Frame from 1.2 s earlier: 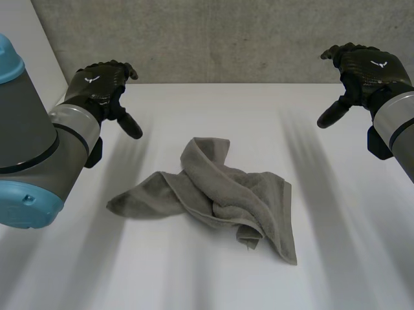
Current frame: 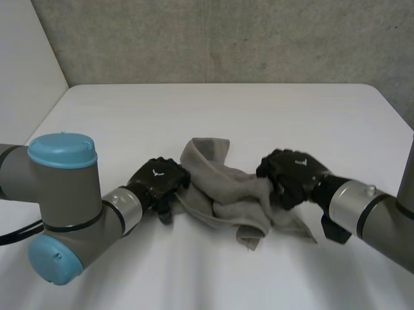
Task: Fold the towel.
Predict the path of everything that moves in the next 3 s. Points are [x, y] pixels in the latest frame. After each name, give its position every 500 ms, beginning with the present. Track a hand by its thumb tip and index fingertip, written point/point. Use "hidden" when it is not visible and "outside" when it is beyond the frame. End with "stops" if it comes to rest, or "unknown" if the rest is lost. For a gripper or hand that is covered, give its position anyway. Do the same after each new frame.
gray towel: [217, 194] [223, 193] [229, 193] [232, 191] [224, 182] [208, 135] [194, 79]
left black robot hand: [167, 221]/[187, 181] [167, 215]/[184, 177] [167, 209]/[182, 172] [167, 201]/[179, 171] [159, 174]/[167, 154] [130, 108]/[137, 92] [107, 55]/[115, 40]
right black robot hand: [279, 200]/[260, 174] [288, 223]/[265, 184] [297, 246]/[269, 194] [296, 244]/[274, 198] [288, 198]/[276, 174] [298, 132]/[283, 107] [309, 81]/[297, 53]

